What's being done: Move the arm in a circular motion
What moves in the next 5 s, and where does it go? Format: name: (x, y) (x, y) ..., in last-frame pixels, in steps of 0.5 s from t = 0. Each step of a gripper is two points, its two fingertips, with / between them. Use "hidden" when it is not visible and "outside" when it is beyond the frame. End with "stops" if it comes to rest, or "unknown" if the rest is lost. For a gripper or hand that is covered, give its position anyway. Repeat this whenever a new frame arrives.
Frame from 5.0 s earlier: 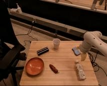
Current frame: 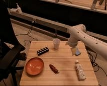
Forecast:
robot's right gripper: (73, 55)/(66, 46) (72, 55)/(66, 46) (72, 54)/(66, 45) (72, 54)/(66, 45) (72, 54)/(66, 45) (72, 53)/(66, 44) (72, 53)/(66, 44) (75, 53)/(71, 44) (84, 53)/(80, 44) (83, 53)/(78, 44) (78, 53)/(73, 44)

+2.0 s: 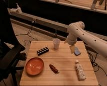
robot's right gripper: (72, 54)/(66, 45) (72, 53)/(66, 44) (72, 53)/(66, 44) (75, 53)/(71, 44) (84, 53)/(80, 44) (83, 53)/(78, 44) (78, 53)/(73, 44) (77, 54)/(73, 45) (75, 55)/(70, 45) (73, 55)/(68, 46) (72, 55)/(67, 45)

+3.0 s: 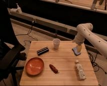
robot's right gripper: (78, 53)/(73, 44) (77, 54)/(73, 45) (75, 55)/(70, 45) (73, 55)/(68, 46) (72, 55)/(67, 45) (72, 54)/(67, 45) (71, 54)/(66, 45) (66, 51)/(62, 42) (66, 48)/(63, 39) (66, 49)/(63, 43) (65, 48)/(63, 43)

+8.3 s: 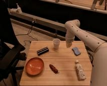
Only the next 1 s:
robot's right gripper: (68, 49)/(68, 47) (68, 47)/(67, 45) (75, 48)/(75, 46)

